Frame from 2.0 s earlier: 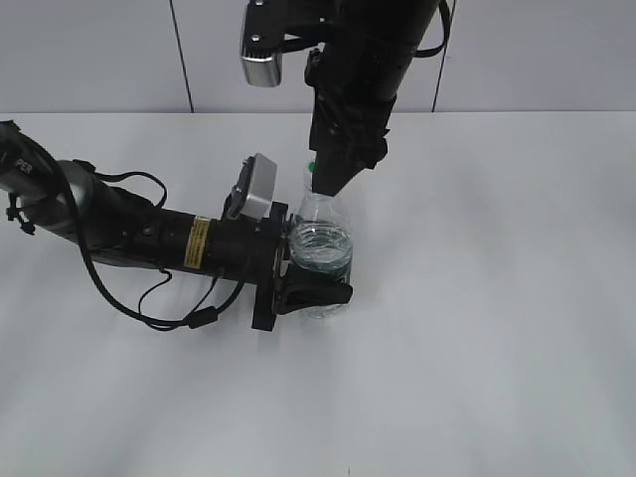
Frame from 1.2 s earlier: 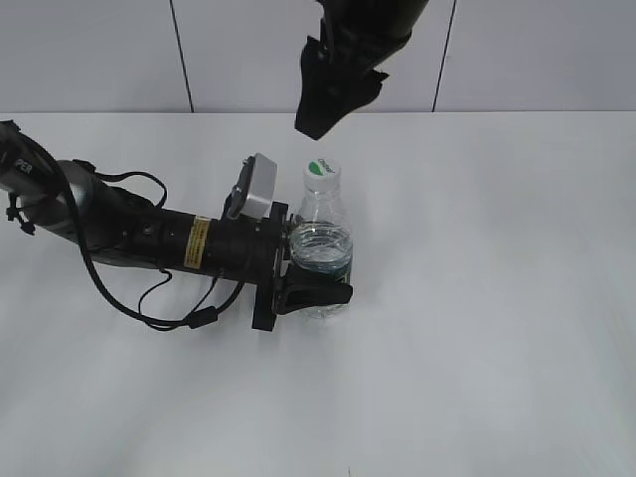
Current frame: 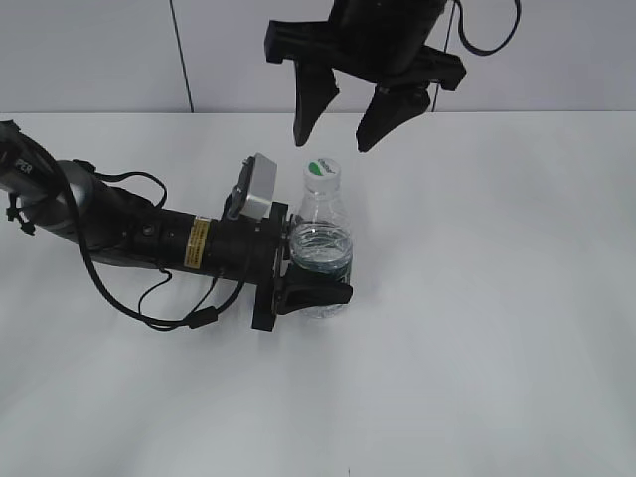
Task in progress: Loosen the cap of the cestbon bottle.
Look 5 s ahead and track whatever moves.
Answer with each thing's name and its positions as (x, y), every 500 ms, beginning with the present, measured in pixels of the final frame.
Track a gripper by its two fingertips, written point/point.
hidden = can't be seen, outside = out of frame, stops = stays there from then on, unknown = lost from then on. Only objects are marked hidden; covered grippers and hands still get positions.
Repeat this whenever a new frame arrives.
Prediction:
robot's right gripper: (301, 137)/(355, 141) (299, 154)/(352, 157) (297, 161)/(349, 164) (300, 170)/(343, 173) (303, 171)/(336, 172) (304, 175)/(332, 168) (307, 180)/(325, 165) (312, 183)/(318, 162) (318, 184)/(317, 161) (322, 180)/(319, 156) (322, 178)/(318, 154)

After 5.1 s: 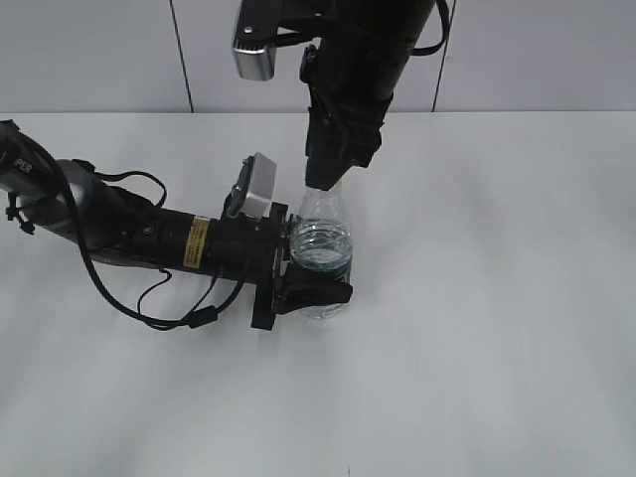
white bottle cap with green logo: (324, 174) (327, 165) (333, 151) (363, 120) (467, 103) (522, 162) (517, 222) (508, 246) (501, 260) stops
robot's left gripper: (351, 264)/(350, 293) (351, 263)/(351, 291) (351, 263)/(351, 291) (351, 263)/(351, 291) (351, 262)/(351, 290) (351, 257)/(352, 285) (350, 254)/(352, 281) stops
robot's right gripper: (321, 178)/(318, 154) (320, 176)/(319, 153) (323, 159)/(324, 135) (348, 128)/(356, 106) (462, 100)/(483, 92) (503, 164)/(526, 162) (501, 225)/(524, 222) (493, 242)/(515, 241) (487, 259)/(509, 259) (484, 255)/(512, 255) (496, 197)/(527, 197)

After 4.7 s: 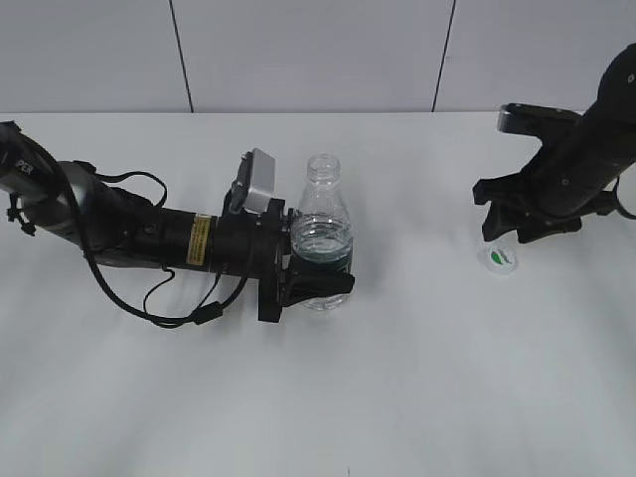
robot's left gripper: (350, 252)/(353, 280) (349, 251)/(352, 278) (349, 247)/(353, 272) (349, 243)/(355, 277) (354, 212)/(359, 248) (356, 176)/(364, 207) (358, 120)/(368, 147) (261, 74)/(289, 83) (131, 80)/(168, 70) (68, 74)/(105, 62) (59, 72)/(98, 63)
robot's right gripper: (487, 238)/(516, 238) (505, 170)/(537, 170) (509, 146)/(541, 146) (509, 145)/(541, 145) (509, 137)/(541, 137) (514, 116)/(547, 116) (518, 92)/(552, 93) (525, 87)/(559, 88) (541, 66)/(576, 68) (569, 54)/(605, 53) outside

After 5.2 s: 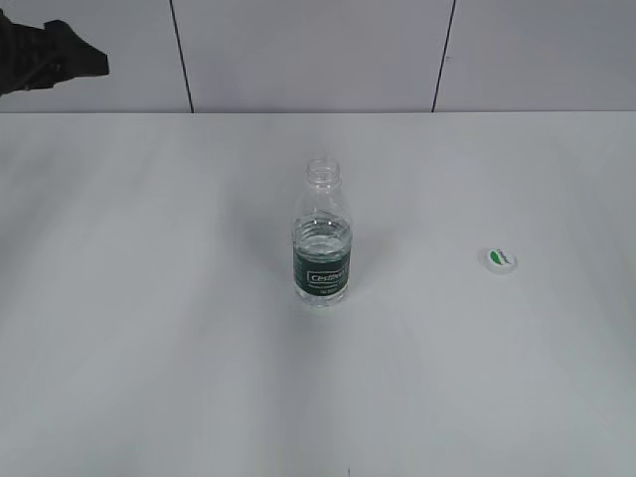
robot's left gripper: (63, 72)/(101, 64) (71, 74)/(108, 65) (79, 76)/(114, 66) (84, 77)/(118, 67) (87, 78)/(120, 68) (90, 78)/(123, 68) (95, 79)/(127, 69) (97, 80)/(128, 69) (101, 81)/(131, 70) (100, 76)/(133, 67) (88, 72)/(139, 68)

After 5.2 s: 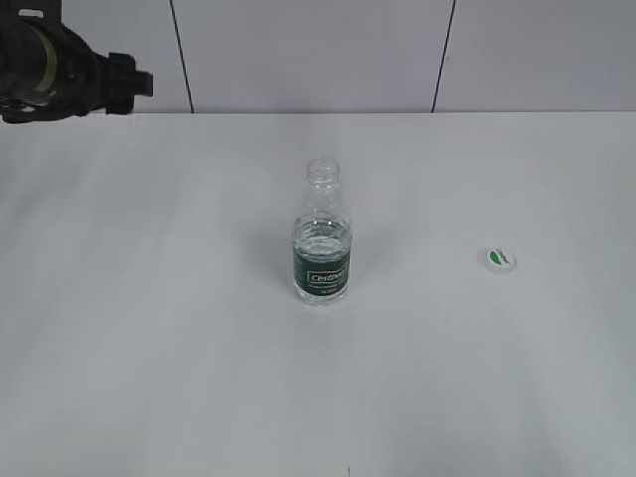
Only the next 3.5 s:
robot's left gripper: (70, 82)/(126, 87) (16, 102)/(78, 109) outside/(51, 121) outside outside outside stops

